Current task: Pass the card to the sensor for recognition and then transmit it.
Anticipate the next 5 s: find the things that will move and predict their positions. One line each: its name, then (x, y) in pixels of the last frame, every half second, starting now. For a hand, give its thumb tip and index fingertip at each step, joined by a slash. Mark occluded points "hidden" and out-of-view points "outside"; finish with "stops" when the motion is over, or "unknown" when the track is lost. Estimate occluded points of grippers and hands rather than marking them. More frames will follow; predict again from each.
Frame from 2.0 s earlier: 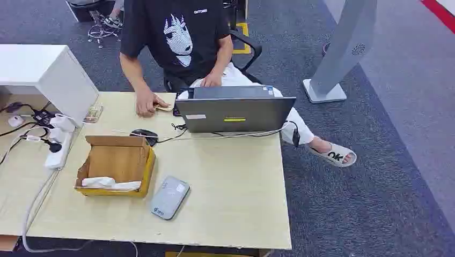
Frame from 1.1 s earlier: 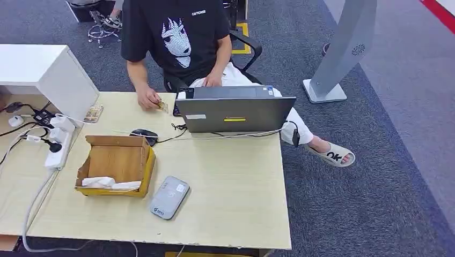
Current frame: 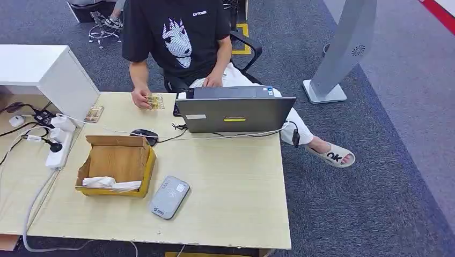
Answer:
yellow patterned card: (155, 102) (147, 105) (144, 106) (102, 93) (82, 95) (91, 100) (88, 95) (103, 106) (141, 129) (161, 142) (165, 151)
robot hand: outside outside outside (51, 124)/(3, 87) (76, 122)/(30, 70) (88, 112)/(63, 78) (90, 99)/(86, 92) (105, 108)/(102, 101) (143, 132)/(140, 124) (161, 146)/(160, 137) (165, 154)/(163, 145)
human hand on the left: (149, 99)/(151, 107) (141, 100)/(141, 106) (141, 102)/(141, 108) (100, 90)/(94, 97) (78, 91)/(76, 101) (87, 96)/(89, 106) (93, 94)/(95, 105) (102, 108)/(103, 116) (111, 126)/(101, 130) (146, 142)/(145, 150) (170, 165)/(178, 170)

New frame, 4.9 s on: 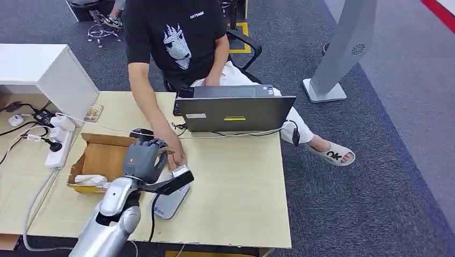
yellow patterned card: (165, 150) (164, 153) (164, 153) (163, 155) (154, 164) (151, 168) stops
robot hand: (165, 153)/(164, 144) (164, 156)/(163, 147) (164, 156)/(163, 147) (163, 158)/(161, 149) (155, 167)/(153, 158) (151, 171)/(150, 161) stops
human hand on the left: (171, 166)/(180, 170) (166, 161)/(172, 170) (163, 135)/(166, 136) (163, 136)/(165, 139) (163, 136)/(166, 139) (164, 136)/(166, 139) (159, 138)/(155, 146) (159, 141)/(149, 153) (180, 163)/(172, 173) (126, 136)/(111, 143) (126, 136)/(111, 143)

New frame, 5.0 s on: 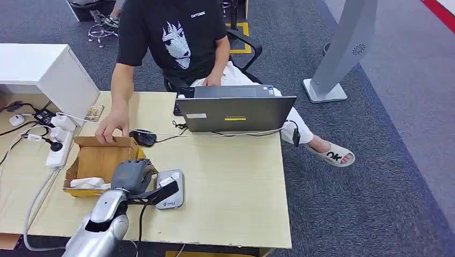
yellow patterned card: (149, 168) (148, 168) (146, 165) (144, 162) (143, 159) stops
yellow cardboard box: (104, 167) (104, 167) (103, 167) (101, 166) (98, 164) (93, 163) (87, 163) stops
gray card reader: (170, 189) (170, 189) (170, 189) (170, 189) (170, 189) (165, 185) (158, 180) (154, 177) stops
yellow patterned card: (105, 191) (105, 191) hidden hidden hidden hidden hidden (84, 187) stops
robot hand: (149, 173)/(148, 162) (149, 173)/(148, 162) (147, 169)/(145, 159) (145, 166)/(143, 156) (143, 163)/(142, 153) stops
human hand on the left: (126, 136)/(111, 143) (129, 136)/(111, 145) (129, 137)/(108, 146) (126, 135)/(107, 143) (121, 133)/(107, 138) (136, 139)/(125, 146) (156, 148)/(146, 156) (161, 147)/(152, 156) (143, 132)/(135, 139) (128, 119)/(122, 125) (129, 120)/(123, 126)

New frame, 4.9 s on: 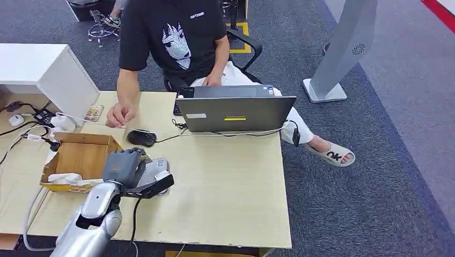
yellow patterned card: (141, 158) (141, 158) (141, 158) (143, 160) (144, 163) (145, 164) (145, 165) (146, 166) (134, 147) (123, 127) (117, 115)
robot hand: (143, 161)/(141, 151) (143, 161)/(141, 151) (143, 161)/(141, 151) (144, 164)/(143, 154) (145, 167)/(145, 157) (145, 168)/(146, 158) (145, 168)/(147, 158) (146, 170)/(147, 160) (135, 151)/(135, 141) (123, 131)/(122, 122) (115, 119)/(111, 104)
human hand on the left: (129, 119)/(123, 126) (129, 121)/(125, 126) (129, 121)/(126, 126) (130, 122)/(127, 127) (132, 122)/(129, 127) (133, 123)/(130, 128) (134, 124)/(132, 128) (132, 122)/(131, 128) (126, 117)/(127, 128) (120, 112)/(123, 127) (114, 110)/(120, 126)

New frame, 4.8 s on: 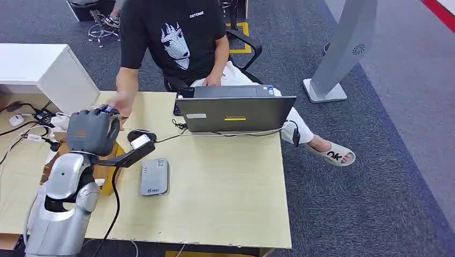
yellow patterned card: (117, 116) (118, 114) (120, 111) hidden hidden hidden hidden hidden hidden (156, 120) (156, 120)
gray card reader: (154, 177) (154, 177) (154, 177) (154, 177) (154, 177) (153, 180) (151, 182) stops
robot hand: (116, 119)/(114, 110) (114, 119)/(105, 94) (112, 119)/(96, 79) (110, 119)/(90, 70) (113, 144)/(92, 97) (112, 170)/(88, 126) (102, 194)/(82, 149) (89, 224)/(78, 176) (78, 238)/(73, 189) (72, 231)/(68, 184) (79, 209)/(71, 167)
human hand on the left: (116, 109)/(120, 126) (111, 111)/(119, 126) (107, 114)/(117, 125) (98, 120)/(101, 124) (103, 128)/(91, 131) (141, 149)/(129, 159) (163, 149)/(155, 160) (166, 128)/(161, 137) (146, 117)/(141, 124) (95, 121)/(82, 124) (101, 130)/(85, 133)

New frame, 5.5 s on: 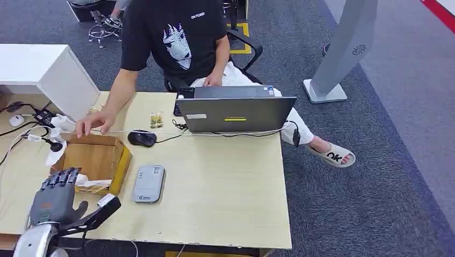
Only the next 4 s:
yellow patterned card: (90, 189) (92, 190) (93, 191) (94, 190) (86, 178) (64, 148) (63, 128) (92, 123) (121, 119)
robot hand: (86, 202)/(78, 169) (89, 199)/(85, 177) (92, 197)/(92, 185) (93, 195)/(93, 184) (85, 182)/(84, 172) (66, 154)/(59, 143) (58, 136)/(43, 119) (67, 132)/(41, 102) (76, 129)/(39, 84)
human hand on the left: (103, 133)/(87, 135) (103, 133)/(87, 136) (104, 133)/(87, 136) (104, 134)/(87, 136) (96, 130)/(82, 137) (78, 120)/(72, 138) (73, 113)/(76, 137) (88, 110)/(101, 132) (103, 108)/(126, 127)

